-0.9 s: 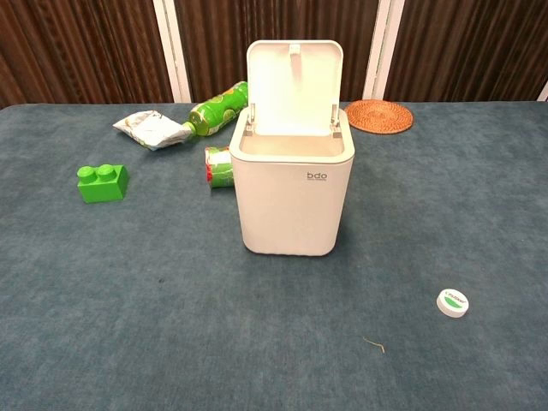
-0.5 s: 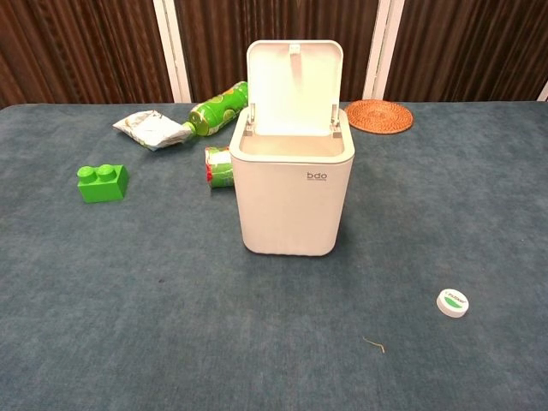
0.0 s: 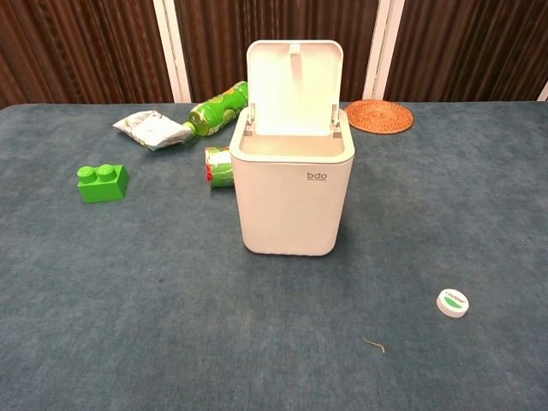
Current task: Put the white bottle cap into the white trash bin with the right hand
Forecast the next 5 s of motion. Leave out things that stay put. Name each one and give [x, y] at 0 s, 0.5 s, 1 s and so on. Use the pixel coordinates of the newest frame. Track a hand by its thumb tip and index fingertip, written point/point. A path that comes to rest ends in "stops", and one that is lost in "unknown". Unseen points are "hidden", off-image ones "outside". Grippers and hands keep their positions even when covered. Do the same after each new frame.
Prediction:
white bottle cap: [452, 303] [452, 303] [452, 303] [452, 303] [453, 302] [460, 296] [464, 251] [434, 154] [387, 104] hidden hidden
right robot hand: outside [546, 274]/[533, 235] [515, 295]/[470, 259] [480, 316]/[439, 282] [470, 316]/[434, 285] [472, 310]/[446, 283] [473, 266]/[453, 239] [441, 172]/[423, 140] [372, 130]/[348, 84] [386, 127]/[350, 56] [452, 100]/[421, 26]

